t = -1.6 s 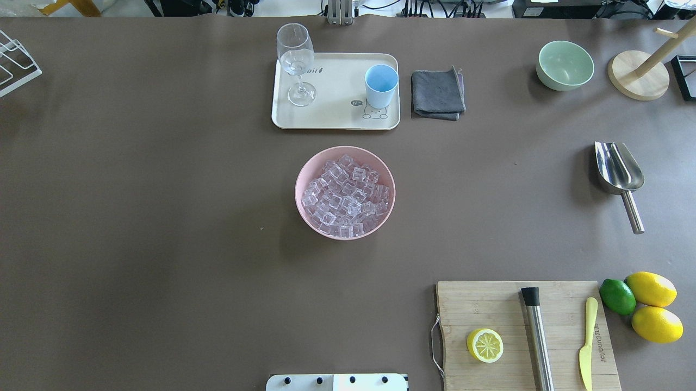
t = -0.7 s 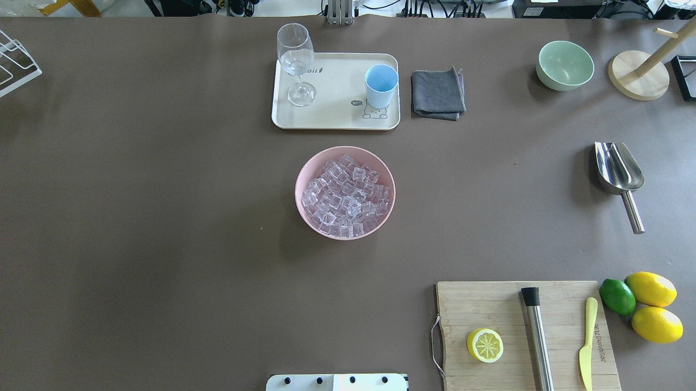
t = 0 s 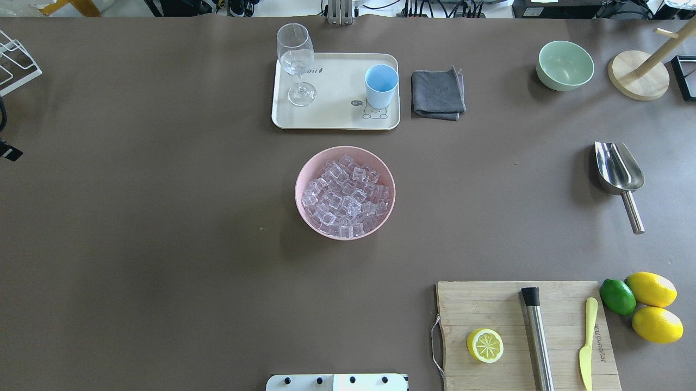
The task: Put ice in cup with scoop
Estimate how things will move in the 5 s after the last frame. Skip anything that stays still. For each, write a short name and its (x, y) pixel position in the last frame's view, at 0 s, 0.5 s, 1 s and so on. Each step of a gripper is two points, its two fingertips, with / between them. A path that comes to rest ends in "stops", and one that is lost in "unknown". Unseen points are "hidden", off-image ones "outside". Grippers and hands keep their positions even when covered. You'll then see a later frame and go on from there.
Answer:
robot's left gripper: (16, 128)/(39, 157) (62, 124)/(76, 160) (120, 122)/(122, 162) (186, 138)/(177, 179) (233, 152)/(223, 190) (265, 160)/(255, 197) (280, 163)/(271, 199) (291, 168)/(284, 205) (289, 169)/(283, 206) (291, 169)/(286, 206) (294, 171)/(291, 208)
robot's right gripper: outside outside outside (688, 182)/outside (661, 186)/outside (641, 193)/(683, 201) (623, 205)/(664, 209) (614, 214)/(652, 216) (614, 215)/(648, 217) (620, 218)/(645, 220) (620, 220)/(638, 221)

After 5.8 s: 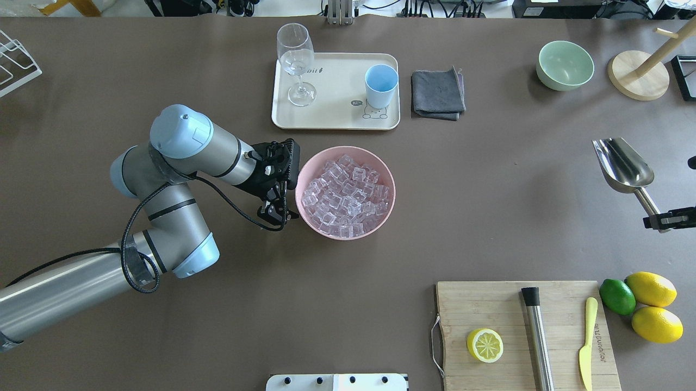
metal scoop: (629, 176) (627, 154) (622, 133) (583, 124) (514, 148) (452, 163) (422, 163) (412, 163) (406, 165) (402, 169) (397, 172)
robot's right gripper: (642, 225)/(651, 224) (662, 193)/(671, 190) (660, 173)/(668, 166) (626, 155)/(631, 146) (568, 172)/(571, 161) (516, 179)/(518, 167) (474, 168)/(477, 156) (465, 165)/(468, 153) (439, 170)/(442, 159) (444, 173)/(445, 162) (457, 165)/(457, 154)

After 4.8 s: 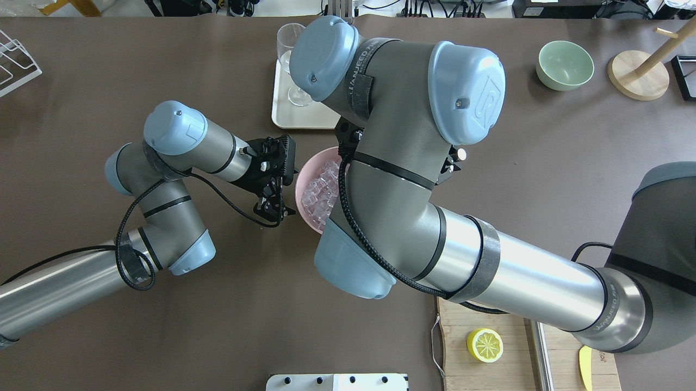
metal scoop: (400, 171) (394, 174) (388, 178) (382, 181) (376, 183) (370, 186) (365, 186) (360, 185) (354, 184) stops
small cluster of clear ice cubes: (341, 189) hidden hidden hidden hidden (328, 186) (327, 184) (323, 182) stops
clear ice cube: (335, 172) hidden hidden hidden hidden (326, 156) (326, 154) (326, 148) (326, 143) (328, 139) (329, 138)
clear ice cube: (326, 177) hidden hidden hidden hidden (313, 153) (312, 152) (309, 150) (307, 148) (310, 145) (314, 143)
clear ice cube: (318, 185) hidden hidden hidden hidden (308, 167) (306, 166) (304, 164) (301, 162) (299, 160) hidden
clear ice cube: (311, 193) hidden hidden hidden hidden (300, 173) hidden hidden hidden hidden hidden
robot's right gripper: (453, 168)/(454, 156) (454, 166)/(454, 155) (432, 169)/(432, 159) (424, 174)/(424, 163) (434, 183)/(434, 173) (425, 187)/(426, 177) (417, 193)/(419, 183) (416, 195)/(418, 186) (413, 201)/(416, 191) (406, 204)/(408, 194) (407, 206)/(409, 196)

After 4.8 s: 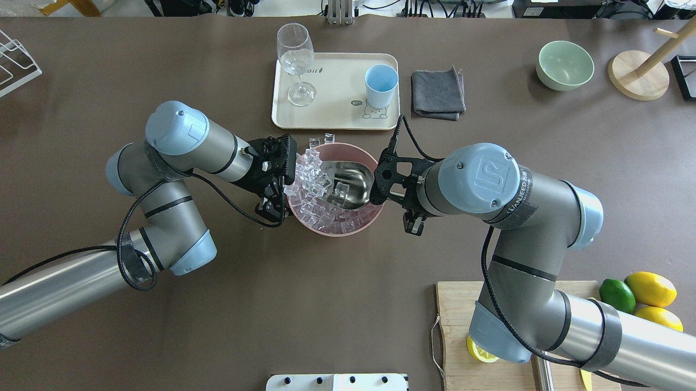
metal scoop: (352, 187) (353, 189) (355, 193) (376, 164) (396, 136) (415, 110) (421, 101) (427, 90) (431, 77) (421, 73) (417, 82)
small cluster of clear ice cubes: (318, 180) (322, 183) (328, 184) (352, 156) (377, 128) (400, 102) (406, 95) (413, 84) (416, 69) (404, 66) (392, 80)
robot's left gripper: (296, 173)/(293, 211) (296, 173)/(293, 211) (298, 172)/(295, 209) (298, 171)/(295, 209) (298, 171)/(295, 209) (282, 170)/(278, 209) (250, 176)/(246, 216) (208, 157)/(205, 198) (141, 113)/(147, 153) (47, 103)/(68, 133) outside
robot's right gripper: (406, 205)/(408, 195) (407, 211)/(409, 202) (406, 221)/(409, 212) (413, 209)/(416, 200) (428, 186)/(433, 178) (450, 160)/(457, 154) (459, 138)/(467, 132) (462, 130)/(469, 124) (463, 112)/(471, 107) (457, 107)/(465, 102) (457, 111)/(464, 105)

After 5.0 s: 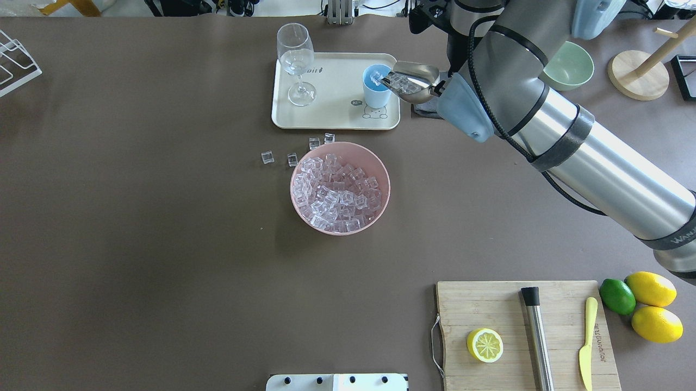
metal scoop: (416, 83) (416, 82) (417, 83) (446, 85) (530, 100) (608, 128) (646, 149) (663, 160) (677, 170) (677, 174) (676, 178)
small cluster of clear ice cubes: (391, 80) (386, 82) (379, 83) stops
robot's right gripper: (457, 111)/(464, 105) (459, 108)/(466, 101) (461, 102)/(468, 95) (475, 104)/(482, 97) (550, 133)/(559, 128) (625, 172)/(635, 170) (675, 201)/(685, 200) (691, 211)/outside (695, 214)/outside outside (692, 218)/outside

